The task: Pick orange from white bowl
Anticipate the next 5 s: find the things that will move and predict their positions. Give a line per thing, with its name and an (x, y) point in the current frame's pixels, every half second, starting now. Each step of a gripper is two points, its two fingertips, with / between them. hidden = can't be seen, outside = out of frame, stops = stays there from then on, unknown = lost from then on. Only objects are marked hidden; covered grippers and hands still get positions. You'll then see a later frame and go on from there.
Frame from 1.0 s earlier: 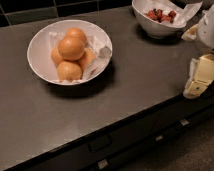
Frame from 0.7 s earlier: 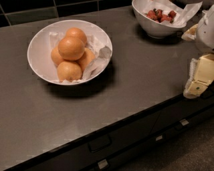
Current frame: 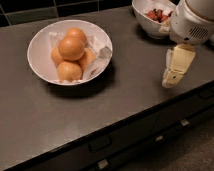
robot gripper: (167, 85)/(161, 30) (142, 74)/(135, 22) (127, 70)/(118, 19) (116, 64)/(107, 13) (100, 56)/(91, 8) (89, 55)/(78, 9) (84, 56)/(76, 17) (80, 57)/(72, 26) (77, 58)/(70, 33) (75, 59)/(69, 35) (74, 60)/(69, 37)

